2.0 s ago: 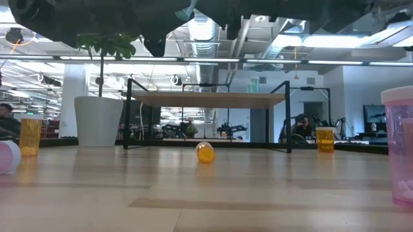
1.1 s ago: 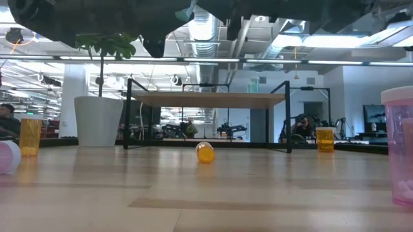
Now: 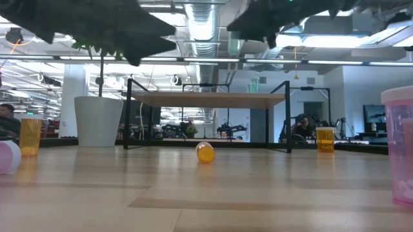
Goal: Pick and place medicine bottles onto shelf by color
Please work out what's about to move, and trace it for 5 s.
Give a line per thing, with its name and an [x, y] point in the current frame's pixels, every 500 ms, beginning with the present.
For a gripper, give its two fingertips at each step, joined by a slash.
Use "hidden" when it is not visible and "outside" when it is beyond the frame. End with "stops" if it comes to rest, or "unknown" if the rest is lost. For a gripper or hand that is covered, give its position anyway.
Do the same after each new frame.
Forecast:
green medicine bottle: [236, 41] [245, 59] [259, 69] [255, 82] stops
orange medicine bottle: [30, 135] [30, 135] [30, 135] [30, 135] [30, 135] [30, 135] [30, 135] [30, 135] [21, 135] [16, 135] [16, 135]
robot's left gripper: [174, 45]/[173, 33] [138, 43]/[134, 29] [138, 43]/[133, 28] [138, 43]/[133, 29] [138, 44]/[133, 29] [138, 44]/[133, 30] [137, 53]/[133, 41] [113, 118]/[106, 117] [98, 137]/[89, 140] stops
robot's right gripper: [229, 31]/[233, 38] [238, 49]/[242, 54] [251, 59]/[256, 63] [247, 75]/[253, 78] [246, 75]/[253, 79] [249, 64]/[257, 70] [267, 14]/[271, 27] outside/[275, 8] outside/[272, 11] [267, 2]/[269, 17] [267, 0]/[269, 16]

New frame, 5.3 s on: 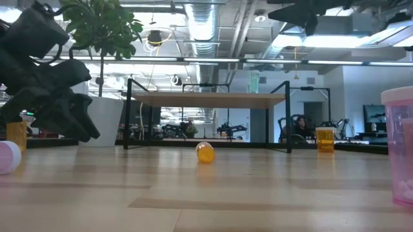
robot's right gripper: [267, 1]/[269, 16] [267, 1]/[269, 17] [271, 18]/[273, 32] [299, 65]/[307, 74] [316, 77]/[325, 87] [342, 86]/[353, 96] [330, 69]/[333, 84] [318, 13]/[313, 40] [318, 12]/[311, 40] outside/[344, 30] outside/[369, 49]

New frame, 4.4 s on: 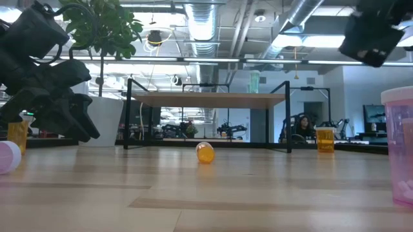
pink medicine bottle: [408, 146] [408, 146] [406, 145] [403, 143] [402, 144] [369, 129] [266, 48] [214, 18] [218, 45] [222, 72] [224, 87]
robot's left gripper: [98, 137]/[88, 140] [98, 137]/[88, 140] [98, 137]/[88, 140] [98, 137]/[88, 140] [98, 137]/[88, 140] [98, 137]/[88, 140] [114, 114]/[109, 106] [138, 43]/[127, 25] [142, 6]/outside [138, 15]/outside [138, 14]/outside
robot's right gripper: [364, 3]/[344, 49] outside/[367, 40] outside/[382, 105] outside/[380, 114] outside/[385, 156] [374, 132]/[352, 140] outside/[230, 13] [222, 12]/[226, 18] [216, 47]/[220, 51] [220, 75]/[224, 78] [220, 83]/[225, 86]

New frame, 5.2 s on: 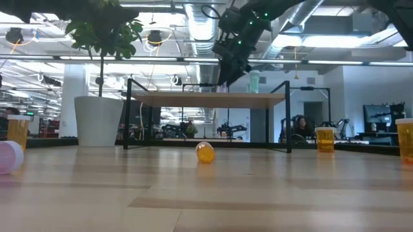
robot's left gripper: [138, 14]/outside [138, 14]/outside [138, 14]/outside [139, 15]/outside [139, 16]/outside [140, 21]/[135, 2] [148, 30]/[143, 10] [150, 24]/[144, 4] [150, 25]/[144, 5] [150, 24]/[143, 4] outside
robot's right gripper: [218, 84]/[224, 86] [221, 85]/[227, 87] [221, 85]/[228, 88] [228, 73]/[236, 77] [271, 29]/[279, 35] outside/[370, 12] outside outside outside outside outside/[256, 14]

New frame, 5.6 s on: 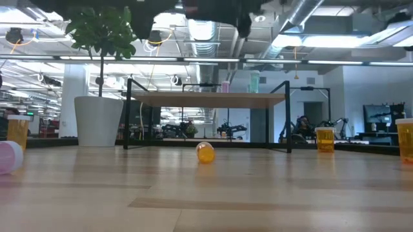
pink medicine bottle: [189, 2] [183, 6] [181, 6] [182, 8] [182, 8] [181, 8] [182, 8] [183, 8] [189, 13] [209, 39] [228, 69]
robot's left gripper: [178, 4]/outside [187, 13]/outside [186, 13]/outside [187, 13]/outside [188, 15]/outside [196, 12]/outside [194, 8]/outside [193, 4]/outside [196, 16]/[196, 6] [222, 33]/[225, 29] [229, 68]/[232, 66]
robot's right gripper: [183, 2]/[187, 13] [177, 12]/[181, 23] [176, 11]/[180, 21] [176, 11]/[180, 21] [176, 14]/[181, 25] [176, 13]/[180, 23] [177, 14]/[181, 24] [176, 9]/[182, 25] [213, 16]/[221, 34] outside/[279, 6] outside/[292, 2]

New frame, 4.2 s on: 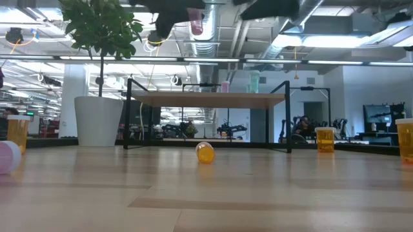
pink medicine bottle: [195, 19] [219, 52] [227, 77] [225, 85] stops
robot's left gripper: [204, 16]/[205, 8] [230, 50]/[233, 47] [228, 76]/[231, 75] [230, 83]/[233, 82] [228, 84]/[234, 83] [222, 90]/[229, 89] [216, 81]/[223, 79] [186, 64]/[187, 55] [110, 65]/[101, 52] [24, 102]/[13, 75] outside
robot's right gripper: [235, 1]/[244, 17] outside/[289, 2] stops

